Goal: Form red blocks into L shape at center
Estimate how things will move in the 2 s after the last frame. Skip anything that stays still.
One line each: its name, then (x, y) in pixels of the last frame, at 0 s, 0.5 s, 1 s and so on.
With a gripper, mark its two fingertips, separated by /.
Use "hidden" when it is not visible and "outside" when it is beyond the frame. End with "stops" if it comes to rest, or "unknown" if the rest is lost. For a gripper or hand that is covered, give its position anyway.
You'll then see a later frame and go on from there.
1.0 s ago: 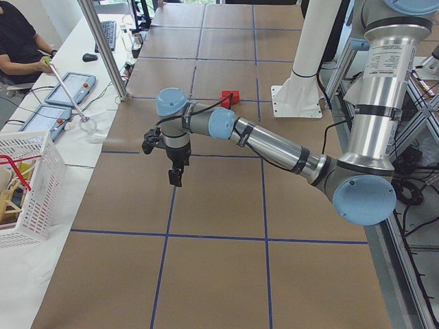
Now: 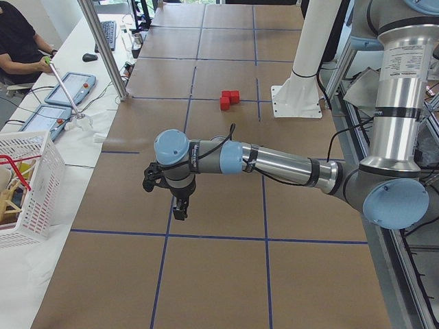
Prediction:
robot's left gripper: (185, 216)/(191, 192) (192, 218)/(197, 194) (196, 222)/(200, 198) stops

